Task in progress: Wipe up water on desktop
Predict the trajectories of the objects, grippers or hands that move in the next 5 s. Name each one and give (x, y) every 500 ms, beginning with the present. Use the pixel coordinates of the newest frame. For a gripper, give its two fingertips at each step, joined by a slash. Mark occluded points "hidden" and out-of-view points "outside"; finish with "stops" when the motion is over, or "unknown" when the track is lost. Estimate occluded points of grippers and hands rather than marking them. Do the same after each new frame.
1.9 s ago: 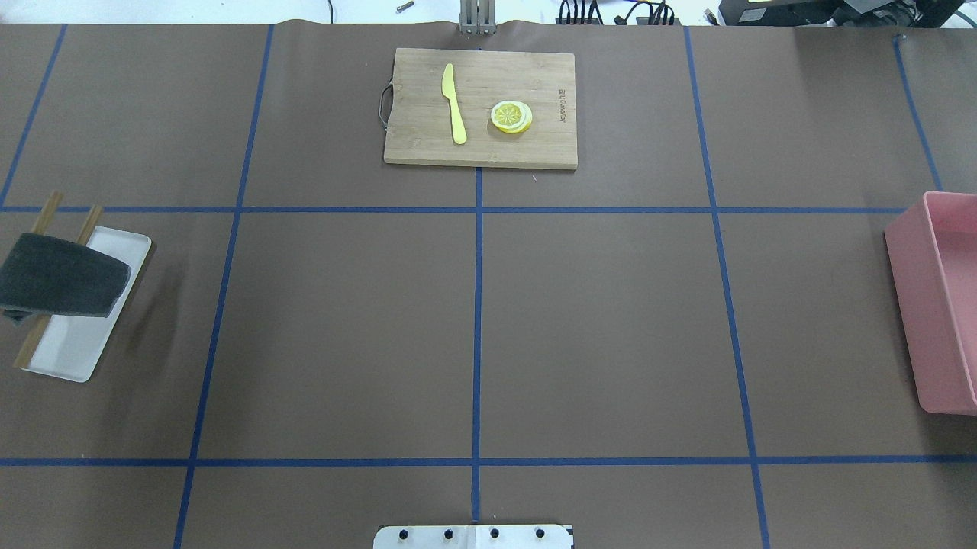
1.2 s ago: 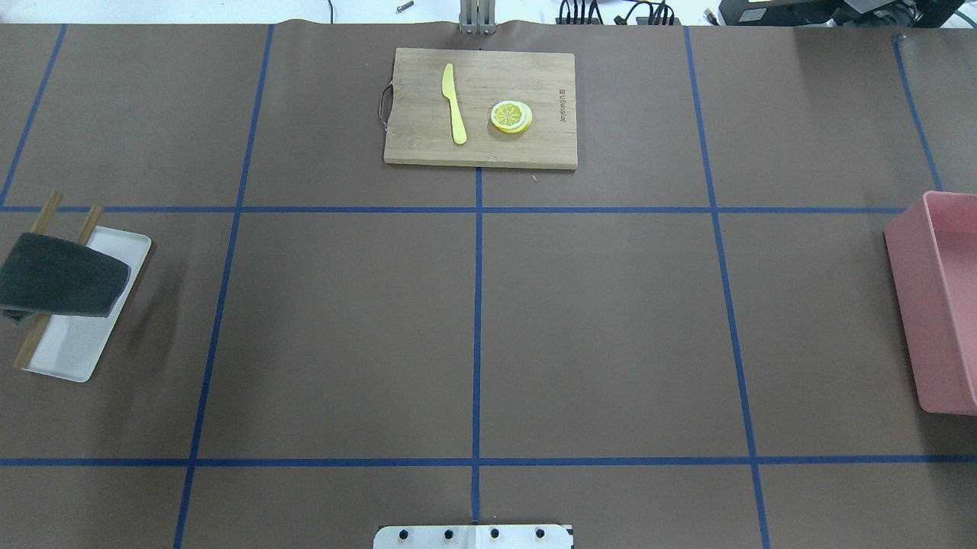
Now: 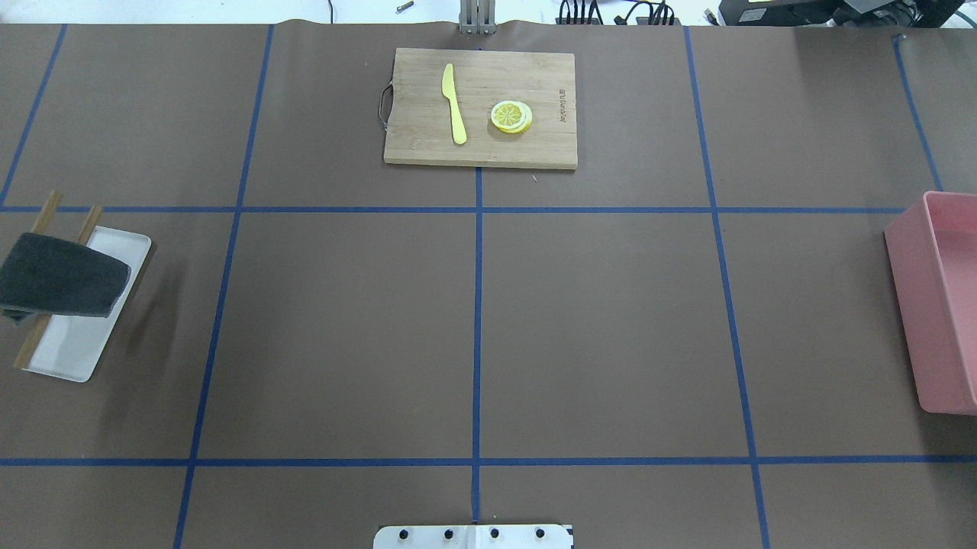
grey and pink cloth: (61, 276) (61, 276) (61, 276) (61, 276) (61, 276) (61, 276) (61, 277) (60, 276) (58, 275) (53, 262) (68, 198)
robot's left gripper: outside outside outside outside outside/(11, 260) outside/(16, 261) (5, 255)/(22, 263) (9, 256)/(23, 262) (13, 257)/(18, 260) (9, 247)/(11, 248) (27, 183)/(28, 183)

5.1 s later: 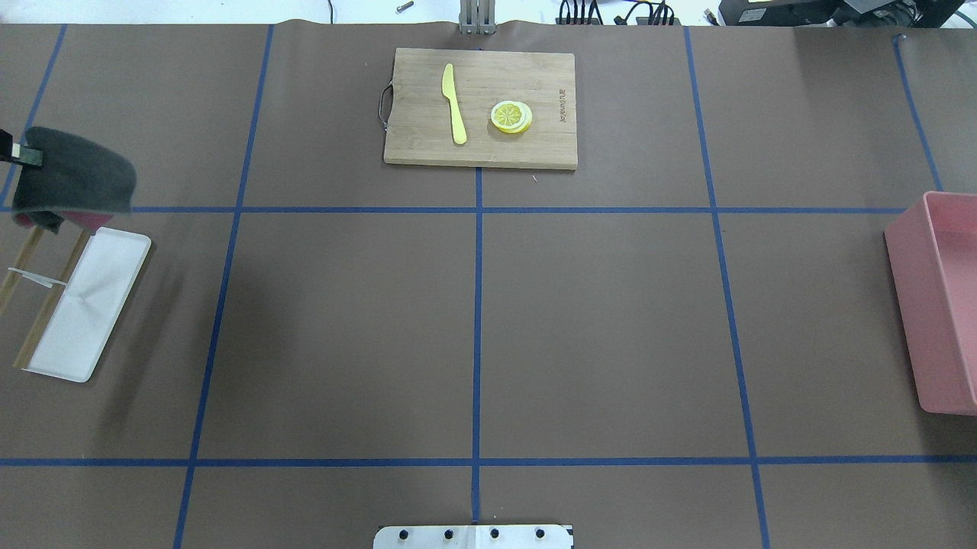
grey and pink cloth: (73, 178) (148, 157) (269, 178) (407, 209) (462, 215) (505, 226) (521, 233) stops
robot's left gripper: (40, 160)/(42, 160) (112, 125)/(114, 124) (257, 143)/(258, 142) (389, 176)/(391, 174) (450, 181)/(452, 179) (493, 190)/(495, 188) (508, 198)/(509, 196) stops
robot's right gripper: outside outside (917, 171)/(968, 154) (774, 173)/(825, 144) (643, 222)/(695, 185) (551, 269)/(605, 228) (523, 295)/(578, 254) (527, 292)/(568, 260) (536, 278)/(558, 262) (540, 272)/(554, 262) (548, 264)/(548, 264)

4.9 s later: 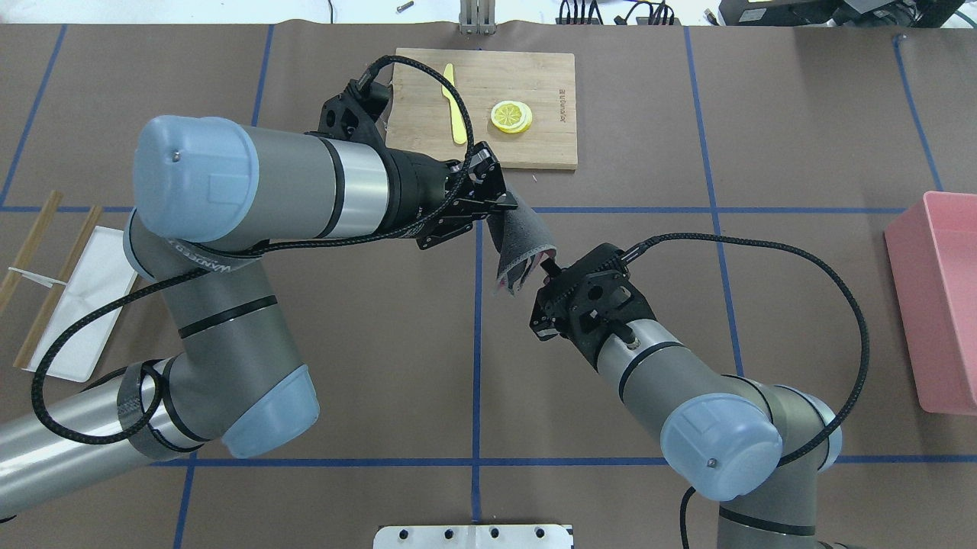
grey and pink cloth: (521, 239) (519, 241) (517, 241) (495, 274) (481, 296) stops
robot's left gripper: (508, 204)/(510, 202) (506, 205)/(508, 203) (503, 207)/(505, 205) (480, 212)/(487, 206) (433, 231)/(481, 195) (421, 233)/(471, 199) (328, 199)/(381, 181) (141, 150)/(190, 156) outside outside outside
robot's right gripper: (546, 266)/(549, 264) (550, 261)/(550, 261) (553, 255)/(553, 255) (554, 254)/(554, 254) (557, 249)/(557, 249) (567, 244)/(567, 244) (560, 241)/(585, 233) (539, 246)/(601, 232) (517, 254)/(575, 248) (514, 265)/(563, 262) (519, 278)/(560, 275)

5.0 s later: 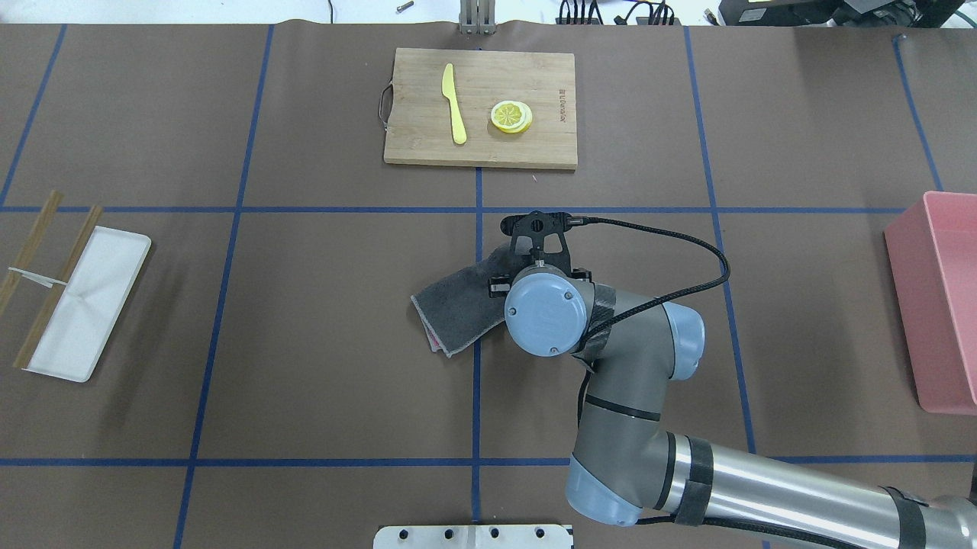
grey and pink cloth: (481, 296) (485, 296) (502, 297) (564, 297) (641, 306) (653, 328) (607, 322) (536, 295) (563, 302) (670, 339) (734, 346)
robot's right gripper: (519, 278)/(561, 275) (532, 275)/(539, 275) (548, 254)/(549, 254) (610, 239)/(612, 239) (706, 262)/(708, 261) (727, 305)/(728, 305) (574, 285)/(575, 285) (487, 251)/(489, 252) (600, 289)/(601, 289) (749, 323)/(750, 323) (800, 324)/(802, 324)

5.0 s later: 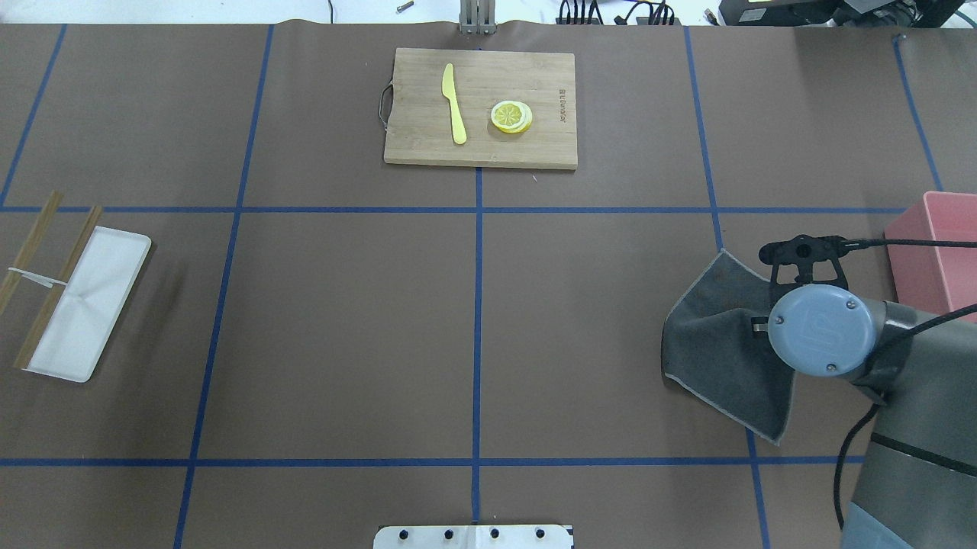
grey and pink cloth: (734, 346) (663, 331) (550, 317) (498, 290) (583, 272) (763, 291) (887, 345) (955, 385) (973, 372) hidden hidden
robot's right gripper: (801, 325)/(803, 325) (639, 307)/(640, 308) (512, 295)/(514, 295) (459, 245)/(460, 246) (607, 225)/(608, 225) (817, 232)/(819, 232) outside outside outside outside outside

